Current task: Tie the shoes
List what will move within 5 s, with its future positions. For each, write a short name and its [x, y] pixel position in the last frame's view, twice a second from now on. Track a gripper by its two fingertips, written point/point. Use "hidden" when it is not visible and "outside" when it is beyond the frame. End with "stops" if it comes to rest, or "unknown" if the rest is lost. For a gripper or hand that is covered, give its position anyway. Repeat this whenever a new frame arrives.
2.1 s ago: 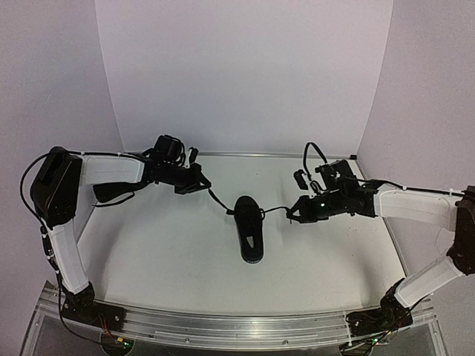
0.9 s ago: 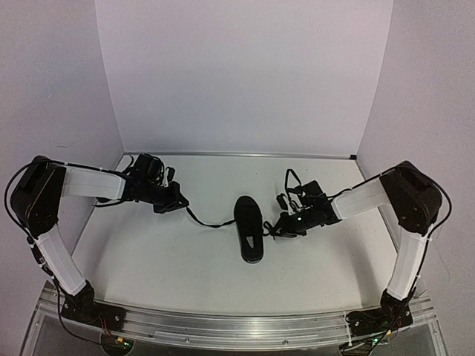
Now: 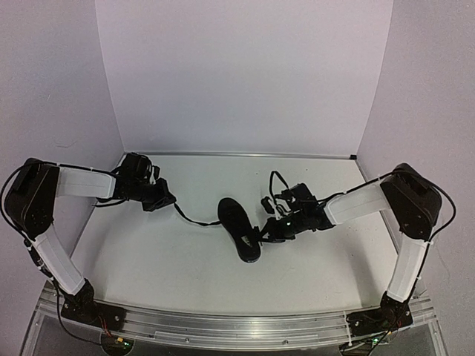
left gripper: [176, 201]/[176, 200] [177, 199]/[177, 197] [154, 193]/[154, 191] [147, 198]/[147, 197] [145, 213]/[145, 212] [143, 217]/[145, 215] [150, 217]/[160, 214] [151, 184]/[157, 179] [174, 183]/[179, 179] [191, 224]/[201, 222] [196, 232]/[206, 233]
right gripper: [258, 240]/[258, 238] [249, 252]/[249, 251] [307, 226]/[307, 225] [330, 237]/[330, 235] [334, 242]/[334, 241] [331, 241]/[331, 238] [314, 239]/[311, 234] [305, 204]/[303, 199] [293, 180]/[292, 176] [285, 189]/[284, 186] [281, 196]/[281, 192]

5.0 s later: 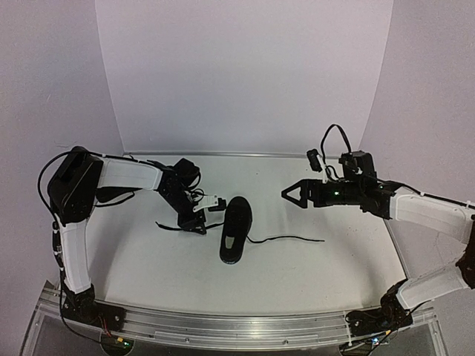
left gripper: [196, 232]/[206, 233] [202, 232]/[209, 233] [217, 216]/[218, 215] [226, 216]/[226, 215] [232, 216]/[233, 215] [232, 217]/[233, 216] [211, 239]/[216, 237] [219, 252]/[224, 250] [227, 242]/[230, 239] [230, 224]/[232, 221] [236, 223]/[237, 219]
right gripper: [281, 196]/[281, 192] [280, 197]/[280, 194] [274, 208]/[274, 203] [254, 211]/[254, 206] [238, 213]/[238, 208] [235, 212]/[235, 208] [237, 212]/[237, 210] [239, 210]/[239, 209] stops

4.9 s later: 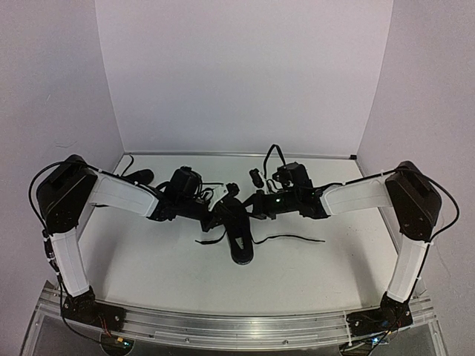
left gripper: [235, 223]/[237, 220] [237, 220]/[238, 217] [238, 220]/[239, 219] [239, 220]/[239, 219] [240, 220]/[240, 219] [240, 220]/[240, 219] [240, 220]/[240, 219] [240, 220]/[240, 219] [239, 223]/[239, 221] [236, 230]/[236, 228] [235, 230]/[235, 229]
right gripper: [240, 208]/[240, 207] [240, 208]/[240, 207] [240, 209]/[240, 207] [243, 211]/[243, 206] [252, 210]/[252, 205] [282, 224]/[281, 219] [297, 242]/[293, 232] [303, 236]/[301, 232] [283, 203]/[282, 201] [230, 174]/[230, 173] [208, 192]/[208, 189]

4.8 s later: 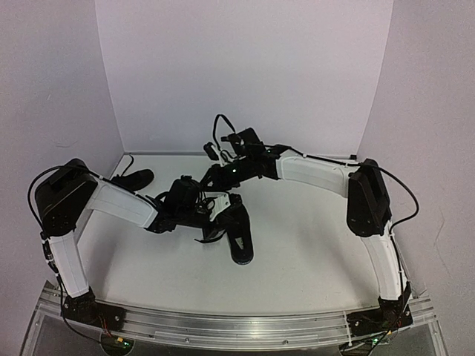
left gripper: [235, 231]/[235, 229] [235, 230]/[235, 229] [235, 230]/[235, 228] [227, 220]/[228, 218] [215, 206]/[218, 202] [201, 213]/[206, 209] [196, 230]/[203, 226] [204, 233]/[209, 231] [206, 231]/[208, 230] [218, 233]/[219, 232] [253, 244]/[254, 243]
right gripper: [199, 187]/[199, 185] [222, 198]/[222, 195] [241, 210]/[241, 206] [240, 215]/[240, 212] [241, 216]/[241, 214] [242, 216]/[242, 214] [242, 216]/[242, 214] [242, 216]/[242, 214] [242, 216]/[242, 215] [240, 215]/[240, 214] [240, 212]/[240, 211]

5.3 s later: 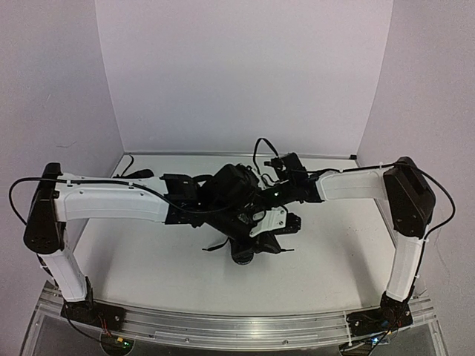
left gripper: [281, 251]/[281, 250] [293, 247]/[294, 245] [302, 236]/[303, 235] [309, 231]/[310, 230] [303, 235]/[308, 234] [283, 234]/[292, 232] [232, 211]/[237, 204] [204, 220]/[208, 215] [209, 222]/[213, 217] [219, 226]/[221, 220] [223, 227]/[224, 222]
right gripper: [242, 211]/[242, 209] [242, 211]/[242, 210] [241, 213]/[241, 211] [243, 211]/[243, 210] [244, 211]/[244, 209] [242, 211]/[242, 210] [232, 216]/[232, 214] [218, 222]/[218, 219] [216, 211]/[215, 207] [243, 208]/[240, 202] [240, 217]/[237, 212]

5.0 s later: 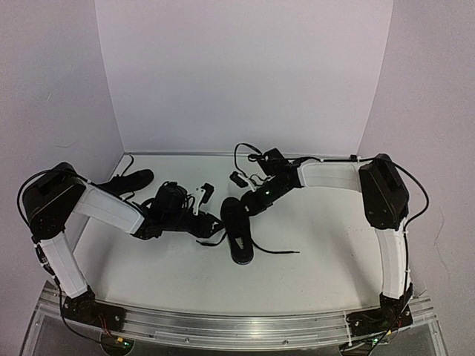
right gripper: [240, 217]/[237, 212] [238, 221]/[235, 216] [237, 224]/[234, 219] [239, 224]/[236, 219] [243, 219]/[240, 213] [239, 218]/[236, 213] [238, 225]/[235, 220] [237, 223]/[234, 218] [237, 221]/[234, 217] [237, 223]/[235, 220] [237, 225]/[236, 223]

